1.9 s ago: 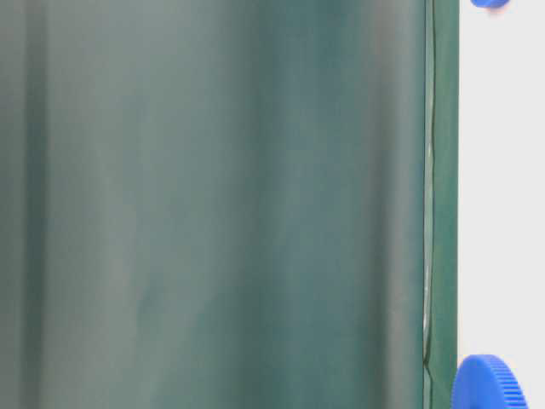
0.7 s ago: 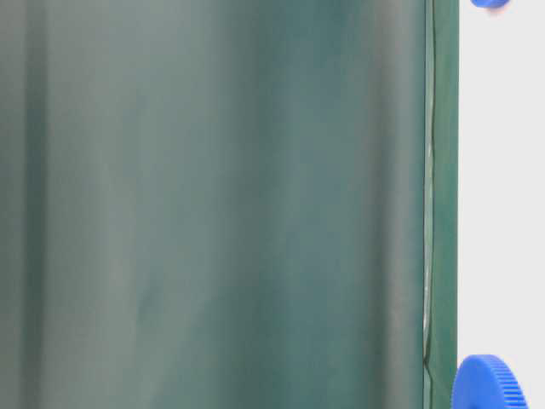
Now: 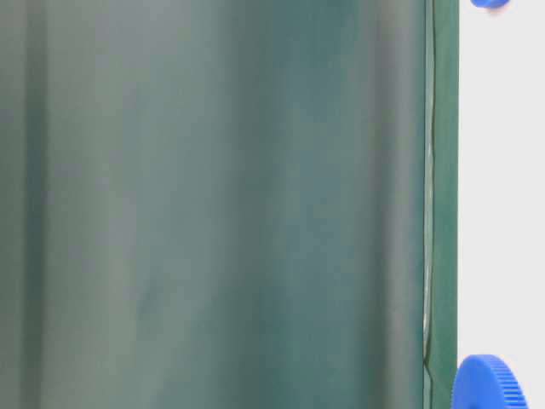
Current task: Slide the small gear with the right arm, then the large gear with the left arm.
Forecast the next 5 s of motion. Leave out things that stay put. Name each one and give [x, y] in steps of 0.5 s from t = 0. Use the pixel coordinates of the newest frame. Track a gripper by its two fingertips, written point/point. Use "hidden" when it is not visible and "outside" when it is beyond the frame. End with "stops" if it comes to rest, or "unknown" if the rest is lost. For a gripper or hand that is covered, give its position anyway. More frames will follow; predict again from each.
small blue gear: [490, 3] [490, 3] [490, 3] [490, 3] [490, 5] [490, 15] [488, 79] [487, 157] [491, 238] [494, 319] [495, 331]
large blue gear: [488, 386] [488, 386] [488, 386] [488, 386] [488, 386] [488, 386] [488, 386] [488, 387] [486, 395] [484, 402] [484, 403]
right gripper: outside outside outside outside outside outside outside [464, 160]/[464, 156] [466, 242]/[466, 237] [468, 323]/[468, 318] [468, 335]/[468, 329]

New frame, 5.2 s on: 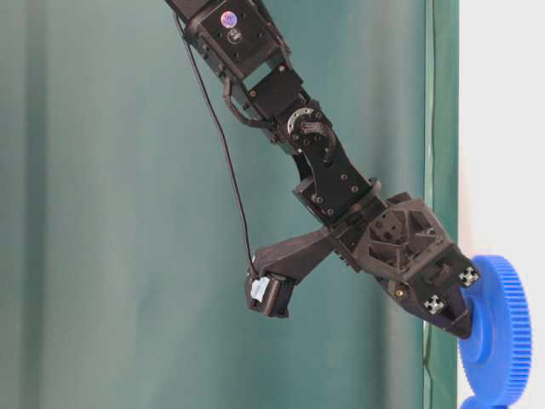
small blue gear: [495, 331] [496, 324] [496, 218] [493, 93] [494, 52] [493, 16] [488, 7] [485, 0] hidden hidden hidden
right gripper: [468, 335]/[468, 329] [470, 328]/[470, 323] [470, 221]/[470, 216] [468, 100]/[468, 95] [469, 57]/[469, 53] outside outside outside outside outside outside

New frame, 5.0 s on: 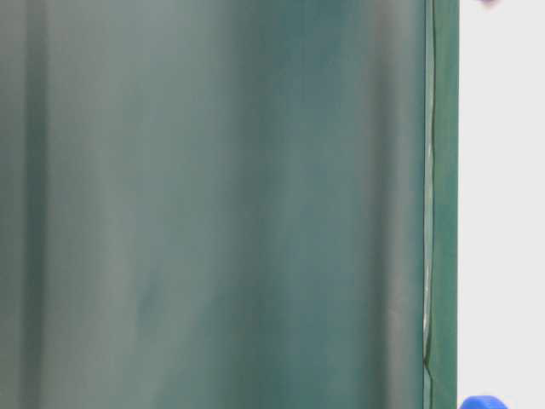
large blue gear: [484, 403] [484, 403] [484, 403] [484, 403] [484, 403] [484, 403] [484, 403] [490, 305] [495, 208] [498, 147] [500, 94]
left gripper: outside outside outside outside outside outside outside outside [469, 187]/[470, 192] [471, 140]/[472, 146] [473, 84]/[473, 89]

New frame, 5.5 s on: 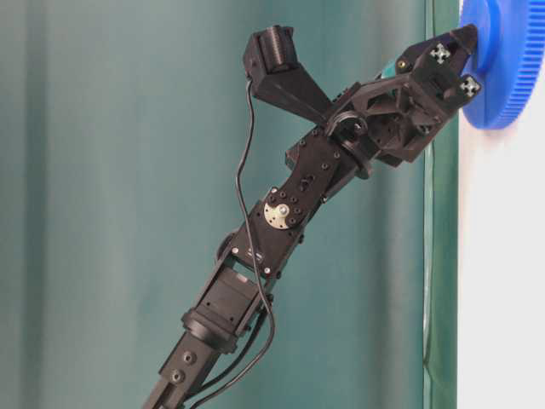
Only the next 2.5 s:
large blue gear: [502, 41] [504, 100] [500, 219] [496, 350] [495, 386] [495, 392]
left gripper: [474, 28]/[475, 34] [476, 95]/[477, 101] [473, 227]/[474, 232] [470, 379]/[471, 384] outside outside

